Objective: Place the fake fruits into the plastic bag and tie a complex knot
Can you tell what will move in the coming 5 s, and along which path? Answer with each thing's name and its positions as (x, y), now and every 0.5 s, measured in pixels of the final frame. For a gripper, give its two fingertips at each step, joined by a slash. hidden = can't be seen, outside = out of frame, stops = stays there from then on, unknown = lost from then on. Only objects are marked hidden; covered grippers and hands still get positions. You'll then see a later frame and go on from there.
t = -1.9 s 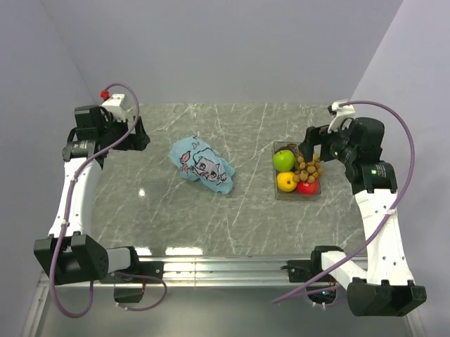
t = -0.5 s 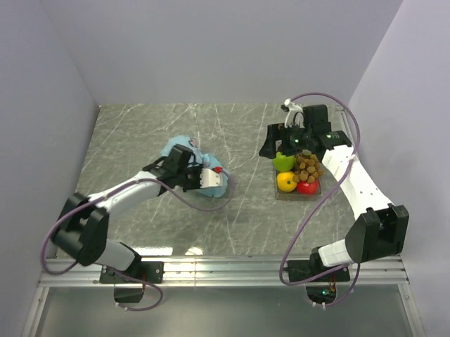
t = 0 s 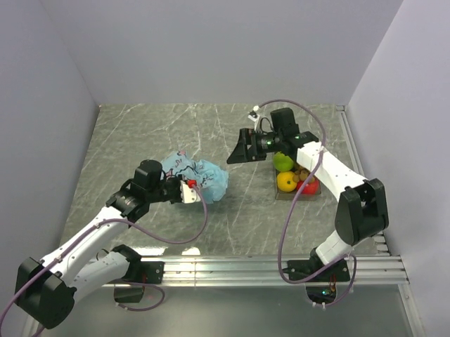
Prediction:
light blue printed plastic bag: (195, 178) (195, 176) (207, 162) (211, 176) (199, 195) (195, 193) (195, 193) (193, 194) (186, 186) (181, 172) (178, 168)
robot's left gripper: (198, 185)/(198, 185) (198, 182)/(198, 182) (194, 175)/(194, 175) (192, 155)/(192, 155) (176, 172)/(179, 171) (154, 146)/(169, 155) (159, 168)/(175, 185) (166, 168)/(181, 185) (160, 179)/(160, 179) (141, 175)/(144, 176) (171, 144)/(185, 166)
robot's right gripper: (227, 162)/(239, 161) (222, 174)/(222, 174) (239, 142)/(244, 145) (251, 136)/(266, 135) (230, 167)/(246, 165) (225, 176)/(241, 177) (214, 176)/(229, 175) (205, 184)/(219, 179) (224, 181)/(224, 181) (240, 161)/(240, 161) (218, 150)/(218, 150)

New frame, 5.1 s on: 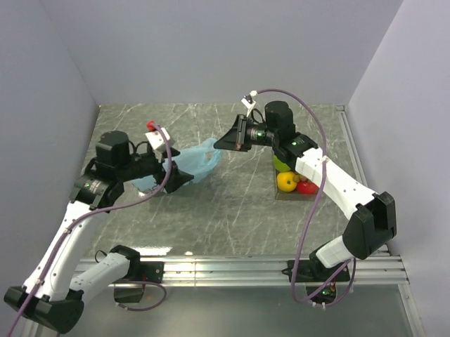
light blue printed plastic bag: (177, 167) (184, 167) (193, 169) (189, 166) (193, 168) (199, 169) (203, 169) (204, 164) (203, 162) (205, 167) (204, 168)
robot's left gripper: (180, 153)/(193, 175) (197, 161)/(197, 161) (190, 154)/(190, 154) (174, 139)/(174, 139) (152, 134)/(152, 134) (172, 134)/(172, 134) (177, 124)/(184, 128) (161, 146)/(181, 150) (179, 166)/(199, 165) (178, 152)/(178, 152) (183, 153)/(183, 153)
robot's right gripper: (214, 145)/(214, 145) (201, 147)/(203, 148) (209, 152)/(225, 147) (225, 171)/(226, 170) (235, 186)/(242, 180) (222, 154)/(238, 142) (217, 165)/(217, 165) (216, 159)/(216, 159) (214, 158)/(214, 158) (228, 168)/(233, 171) (252, 155)/(270, 152)

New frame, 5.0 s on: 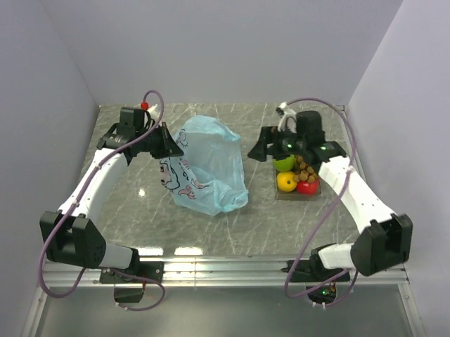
light blue printed plastic bag: (204, 168) (204, 172) (205, 175) (205, 177) (204, 177) (204, 178) (209, 174) (220, 169) (224, 176) (216, 182) (216, 185)
green apple: (283, 161) (283, 161) (283, 161) (283, 161) (283, 162) (283, 161) (273, 151) (251, 147) (229, 161) (224, 173) hidden
robot's left gripper: (183, 153)/(183, 153) (190, 158)/(190, 158) (193, 161)/(193, 161) (193, 164)/(193, 164) (193, 164)/(193, 164) (193, 164)/(193, 164) (195, 162)/(195, 162) (204, 156)/(204, 156) (209, 159)/(209, 159) (208, 161)/(208, 160) (189, 152)/(198, 154)
robot's right gripper: (249, 154)/(266, 152) (293, 158)/(314, 153) (292, 149)/(310, 140) (276, 160)/(292, 148) (275, 166)/(291, 155) (275, 166)/(291, 155) (267, 149)/(283, 140) (244, 147)/(256, 135) (222, 167)/(234, 155) (227, 192)/(236, 177) (232, 207)/(240, 192)

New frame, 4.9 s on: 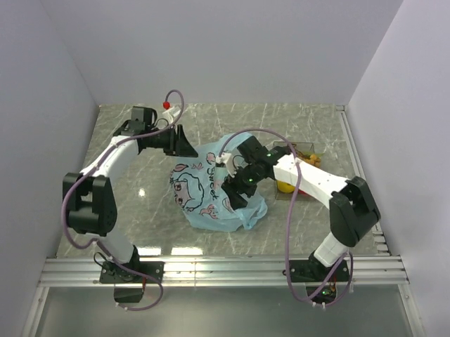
light blue printed plastic bag: (217, 185) (216, 185) (216, 185) (216, 183) (214, 170) (213, 160) (203, 158) (199, 159) (193, 157) (190, 154) (190, 154)
green apple: hidden (225, 177) (225, 177) (225, 176) (215, 173) (192, 169) (188, 171) (186, 171) (182, 174) stops
robot's left gripper: (193, 154)/(198, 155) (208, 126)/(221, 141) (236, 125)/(246, 144) (237, 135)/(240, 140) (196, 103)/(196, 103) (173, 154)/(183, 161) (162, 90)/(183, 110) (186, 116)/(197, 134) (192, 149)/(192, 149) (179, 140)/(179, 140) (181, 140)/(181, 140)
robot's right gripper: (232, 208)/(239, 194) (253, 179)/(269, 172) (256, 195)/(272, 193) (253, 204)/(258, 204) (260, 167)/(260, 167) (255, 149)/(255, 149) (245, 142)/(245, 142) (243, 135)/(243, 135) (231, 116)/(241, 99) (275, 123)/(291, 114) (300, 149)/(316, 143)

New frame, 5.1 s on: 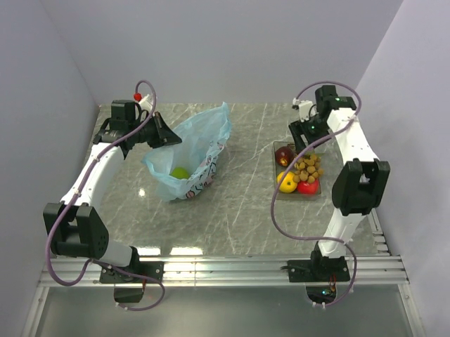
light blue printed plastic bag: (191, 154) (191, 154) (191, 154) (189, 156) (186, 158) (181, 157) (182, 155) stops
bunch of tan longans: (307, 167) (307, 167) (311, 152) (278, 135) (219, 124) (194, 136) (188, 157) (190, 162) stops
robot's left gripper: (181, 140)/(181, 140) (181, 142)/(181, 141) (182, 143)/(182, 143) (183, 142)/(183, 142) (181, 140)/(181, 140) (175, 136)/(175, 136) (170, 136)/(170, 136) (170, 138)/(170, 138) (168, 139)/(168, 139) stops
robot's right gripper: (297, 154)/(312, 147) (294, 161)/(302, 156) (302, 151)/(302, 151) (291, 98)/(291, 98) (219, 106)/(219, 106) (191, 116)/(191, 116) (189, 149)/(189, 148) (176, 147)/(189, 133) (268, 143)/(286, 133) (285, 158)/(302, 151) (281, 158)/(297, 151)

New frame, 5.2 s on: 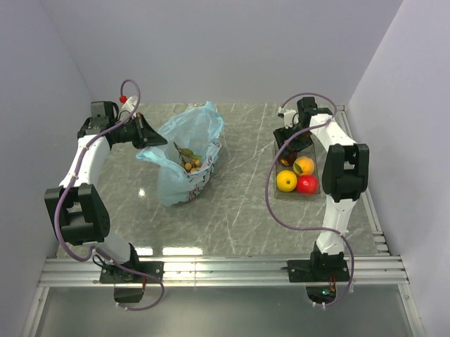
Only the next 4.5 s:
dark red apple: (287, 156) (288, 156) (287, 151) (286, 146) (259, 149) (213, 157) hidden hidden hidden hidden
orange peach with leaf: (304, 166) (304, 166) (302, 166) (301, 165) hidden hidden (285, 156) (285, 156) (288, 156) (293, 157)
robot's right gripper: (281, 158)/(296, 152) (281, 159)/(298, 152) (281, 159)/(298, 152) (283, 155)/(300, 148) (245, 111)/(261, 101) (180, 151)/(193, 135) (222, 128)/(239, 116) (281, 146)/(301, 152) (279, 153)/(298, 163) (288, 157)/(303, 166)

